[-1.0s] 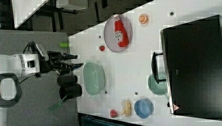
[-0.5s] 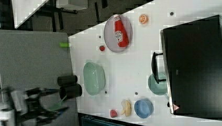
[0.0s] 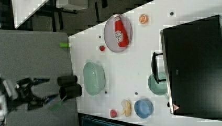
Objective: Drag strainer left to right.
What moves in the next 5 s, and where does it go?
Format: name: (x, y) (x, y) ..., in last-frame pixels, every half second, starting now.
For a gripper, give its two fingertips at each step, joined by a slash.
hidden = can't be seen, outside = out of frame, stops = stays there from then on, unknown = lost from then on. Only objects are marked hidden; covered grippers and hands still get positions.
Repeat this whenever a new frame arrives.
green oval strainer: (94, 79) (94, 79) (94, 79) (94, 79) (95, 78) (98, 78) (104, 76) (112, 76) (119, 75) (126, 75) (129, 74)
black robot gripper: (58, 94)/(50, 80) (71, 91)/(65, 78) (83, 88)/(79, 75) (96, 84)/(94, 73) (99, 84)/(97, 72) (102, 84)/(101, 70) (109, 83)/(108, 68) (119, 84)/(118, 68) (127, 84)/(126, 67) (133, 83)/(133, 66) (132, 83)/(130, 68)

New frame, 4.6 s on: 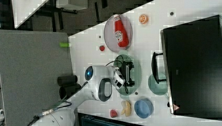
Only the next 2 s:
green oval strainer: (127, 74) (130, 74) (132, 74) stops
black robot gripper: (134, 83)/(134, 66) (131, 83)/(129, 68) (129, 83)/(125, 69) (102, 86)/(97, 70) (68, 89)/(61, 70)

